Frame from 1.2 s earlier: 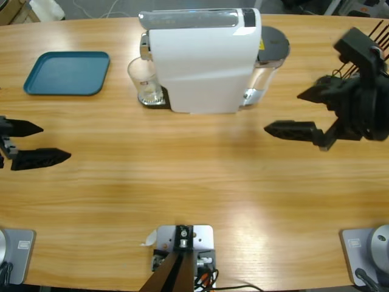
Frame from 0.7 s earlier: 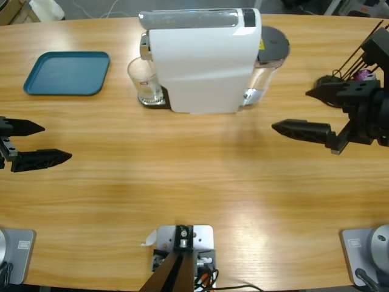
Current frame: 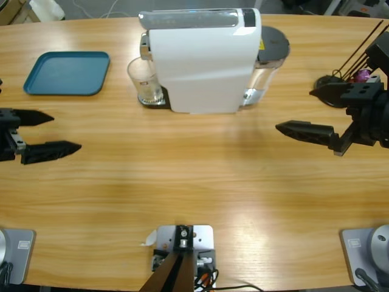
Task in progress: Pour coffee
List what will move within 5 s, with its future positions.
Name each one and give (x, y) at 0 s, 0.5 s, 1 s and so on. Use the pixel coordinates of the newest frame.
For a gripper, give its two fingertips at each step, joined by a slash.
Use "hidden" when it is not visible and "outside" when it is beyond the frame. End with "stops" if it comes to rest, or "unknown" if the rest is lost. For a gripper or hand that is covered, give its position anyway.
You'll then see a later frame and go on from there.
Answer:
robot's left gripper: (37, 120)/(61, 150) (38, 96)/(63, 128) (38, 95)/(63, 129) (38, 96)/(63, 128) (40, 98)/(65, 129) (42, 96)/(67, 127) (42, 96)/(67, 127) (42, 96)/(67, 127) (40, 95)/(65, 125) (41, 88)/(67, 118) (83, 60)/(106, 86)
robot's right gripper: (293, 125)/(326, 92) (293, 126)/(325, 93) (293, 126)/(325, 93) (293, 125)/(325, 92) (293, 125)/(325, 92) (293, 125)/(325, 92) (293, 124)/(326, 91) (293, 124)/(326, 91) (293, 124)/(326, 91) (293, 124)/(326, 91) (285, 126)/(317, 94)

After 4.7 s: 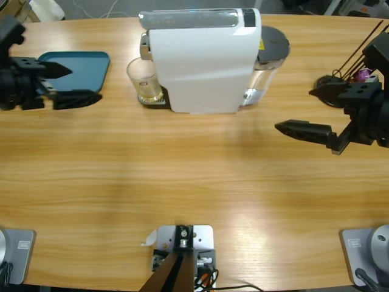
clear glass cup: (146, 80) (146, 80) (146, 80) (146, 80) (146, 80) (146, 80) (132, 76) (75, 62) (63, 61) stops
robot's left gripper: (55, 70)/(83, 97) (98, 53)/(119, 78) (115, 54)/(132, 80) (125, 54)/(139, 77) (134, 65)/(140, 74) (140, 72)/(140, 72) (130, 70)/(130, 70) (65, 47)/(65, 47) (52, 52)/(52, 52) (39, 54)/(69, 55) (37, 42)/(70, 45)
robot's right gripper: (292, 124)/(325, 91) (282, 128)/(314, 96) (275, 130)/(307, 99) (271, 132)/(302, 102) (267, 134)/(297, 104) (266, 134)/(296, 104) (266, 134)/(295, 104) (265, 134)/(295, 105) (263, 138)/(292, 108) (261, 140)/(289, 111) (261, 140)/(289, 111)

